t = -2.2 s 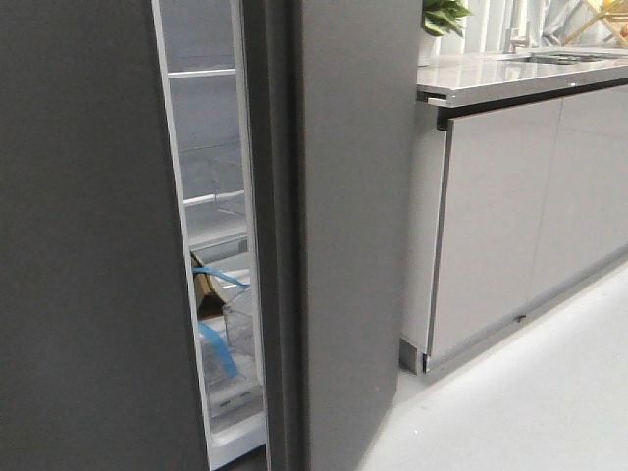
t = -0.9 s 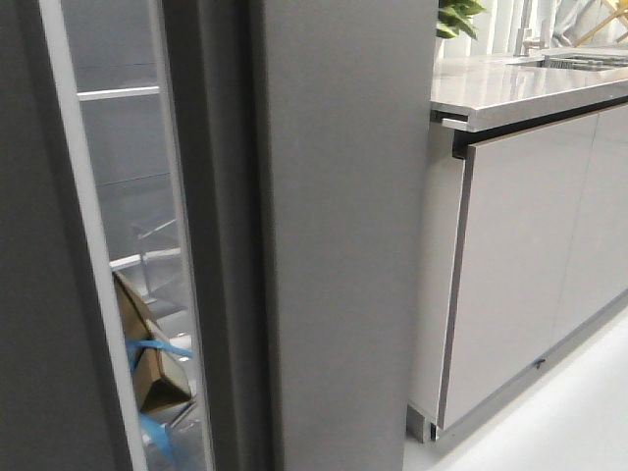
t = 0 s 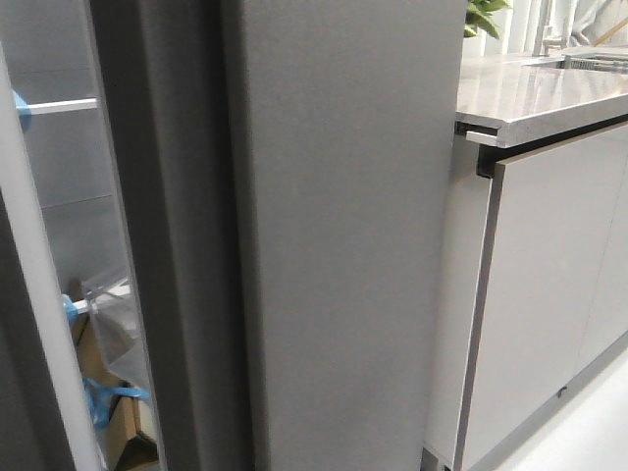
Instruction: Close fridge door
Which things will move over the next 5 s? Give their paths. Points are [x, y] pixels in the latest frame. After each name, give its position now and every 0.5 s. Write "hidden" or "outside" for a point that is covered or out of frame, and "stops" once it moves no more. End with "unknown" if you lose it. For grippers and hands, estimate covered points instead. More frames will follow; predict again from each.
dark gray fridge door: [286, 227] [277, 227] [276, 227] [276, 227] [276, 227] [276, 227] [276, 227] [276, 227] [276, 227] [267, 227] [245, 227]

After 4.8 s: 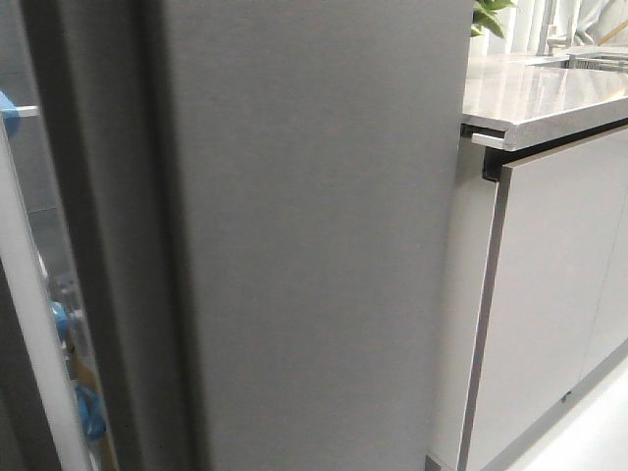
dark gray fridge door: [254, 227] [231, 227] stops

